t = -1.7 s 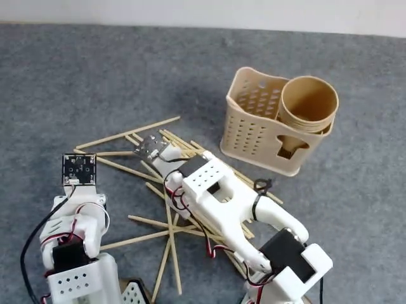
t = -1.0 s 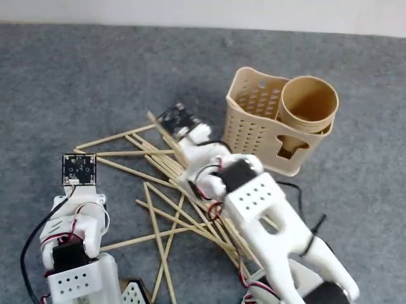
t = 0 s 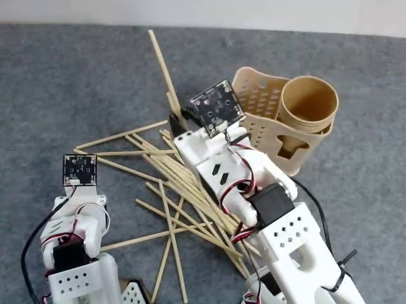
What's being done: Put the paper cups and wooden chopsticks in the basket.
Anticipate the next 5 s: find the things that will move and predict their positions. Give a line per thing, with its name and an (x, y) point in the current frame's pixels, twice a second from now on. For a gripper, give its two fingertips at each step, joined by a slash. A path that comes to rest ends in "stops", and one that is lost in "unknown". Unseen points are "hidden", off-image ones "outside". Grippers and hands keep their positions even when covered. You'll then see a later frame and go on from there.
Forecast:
wooden chopstick: (173, 94) (210, 47) (257, 22) (270, 42) (270, 78) (270, 100) stops
wooden chopstick: (188, 146) (210, 94) (249, 52) (262, 60) (252, 88) (246, 106) stops
wooden chopstick: (173, 241) (174, 241) (174, 241) (174, 241) (174, 241) (174, 241) (174, 241) (174, 241) (174, 241) (174, 241) (183, 231)
right gripper: (173, 115)/(182, 110) (203, 63)/(216, 63) (250, 15)/(265, 15) (265, 26)/(279, 25) (254, 60)/(272, 57) (239, 104)/(259, 98) (210, 161)/(229, 153) (178, 194)/(194, 184) (167, 210)/(183, 200) (170, 222)/(185, 213) (177, 225)/(182, 221)

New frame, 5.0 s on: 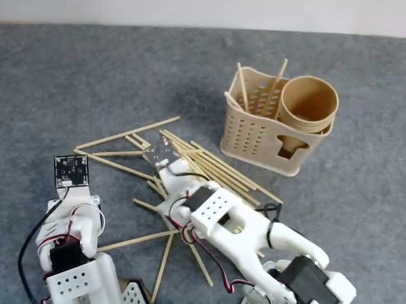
wooden chopstick: (183, 231) (186, 202) (195, 158) (224, 97) (265, 56) (262, 97) (260, 109) stops
right gripper: (177, 225)/(182, 221) (179, 186)/(184, 183) (189, 139)/(196, 138) (224, 81)/(232, 82) (266, 37)/(275, 38) (267, 47)/(283, 44) (245, 68)/(265, 63) (200, 138)/(217, 129) (165, 206)/(179, 194) (174, 226)/(185, 214) (180, 226)/(186, 220)

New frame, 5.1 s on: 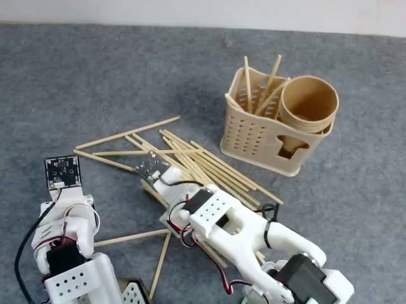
wooden chopstick: (185, 224) (188, 187) (215, 144) (262, 78) (296, 51) (272, 65) (250, 99) (246, 106) stops
right gripper: (181, 225)/(186, 221) (181, 180)/(187, 177) (210, 136)/(218, 135) (258, 74)/(267, 76) (294, 43)/(304, 46) (268, 58)/(278, 58) (248, 76)/(267, 71) (219, 118)/(239, 108) (186, 170)/(202, 158) (169, 214)/(182, 200) (180, 226)/(190, 213)

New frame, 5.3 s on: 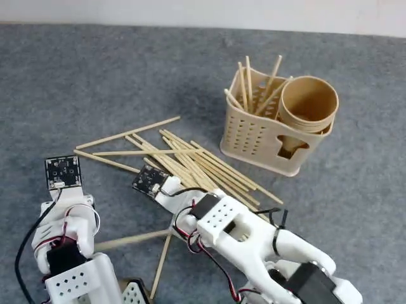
wooden chopstick: (192, 219) (189, 212) (186, 203) (177, 184) (181, 173) (226, 139) (273, 96) (278, 60) (261, 83) (244, 106) (240, 111)
wooden chopstick: (151, 236) (154, 242) (157, 248) stops
right gripper: (185, 227)/(193, 215) (186, 219)/(192, 211) (184, 206)/(188, 202) (172, 183)/(179, 178) (176, 169)/(183, 165) (219, 135)/(230, 135) (264, 92)/(278, 96) (272, 53)/(284, 55) (252, 81)/(268, 79) (233, 109)/(252, 103) (209, 154)/(225, 145)

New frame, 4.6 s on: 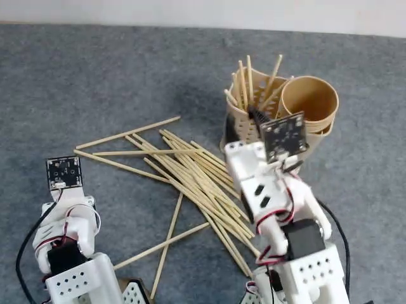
wooden chopstick: (157, 248) (157, 248) (157, 248) (156, 248) (156, 238) (154, 217) (157, 174) (179, 118) (238, 68) (275, 43) (272, 48)
right gripper: (230, 115)/(249, 108) (204, 164)/(219, 154) (178, 213)/(189, 200) (173, 242)/(180, 227) (178, 245)/(182, 236) (177, 231)/(180, 227) (176, 203)/(181, 199) (187, 160)/(195, 158) (226, 107)/(234, 106) (250, 79)/(259, 81) (252, 87)/(261, 87)

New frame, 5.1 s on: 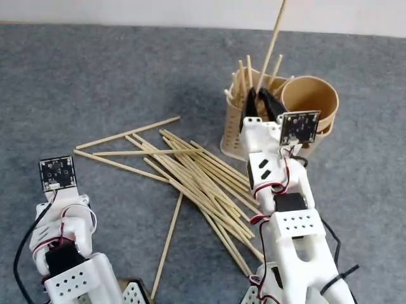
wooden chopstick: (240, 111) (246, 103) stops
wooden chopstick: (271, 49) (249, 99) stops
wooden chopstick: (167, 244) (167, 244) (167, 244) (167, 244) (167, 244) (167, 244) (167, 244) (180, 247) (195, 249) (202, 241) (196, 218)
right gripper: (252, 88)/(261, 89) (258, 84)/(274, 82) (242, 110)/(259, 105) (195, 155)/(211, 145) (165, 196)/(181, 187) (167, 211)/(184, 205) (168, 214)/(184, 211) (174, 217)/(186, 214) (180, 219)/(188, 216) (184, 212)/(190, 209) (187, 191)/(193, 189)

